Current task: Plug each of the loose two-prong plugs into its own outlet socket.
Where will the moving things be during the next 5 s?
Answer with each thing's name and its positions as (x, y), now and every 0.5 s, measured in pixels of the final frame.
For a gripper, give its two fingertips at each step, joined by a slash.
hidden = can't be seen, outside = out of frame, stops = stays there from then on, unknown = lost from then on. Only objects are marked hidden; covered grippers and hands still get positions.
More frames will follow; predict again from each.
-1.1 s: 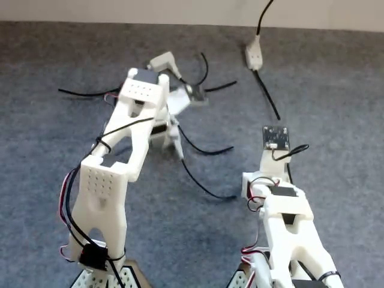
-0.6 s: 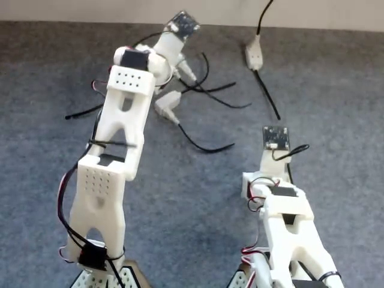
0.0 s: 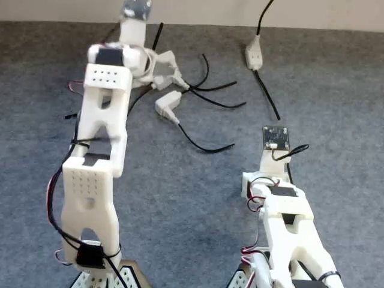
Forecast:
left gripper: (161, 79)/(133, 68) (160, 15)/(108, 12) (37, 49)/(12, 55) outside (8, 206)/(0, 205) (69, 153)/(62, 153) (95, 155)/(91, 155) (91, 168)/(87, 169) (100, 194)/(95, 194) (102, 203)/(97, 203) (102, 203)/(98, 203)
right gripper: (264, 181)/(269, 181) (283, 123)/(288, 123) (345, 12)/(350, 12) outside (362, 163)/(373, 161) (320, 184)/(328, 183) (288, 151)/(294, 151) (265, 158)/(269, 158) (260, 191)/(265, 191) (263, 200)/(268, 201) (263, 200)/(268, 201)

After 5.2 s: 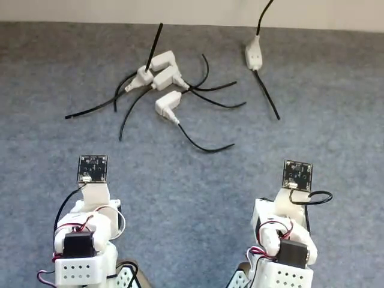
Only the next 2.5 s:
right gripper: (263, 200)/(268, 201) (269, 201)/(274, 202) (275, 202)/(280, 203) stops

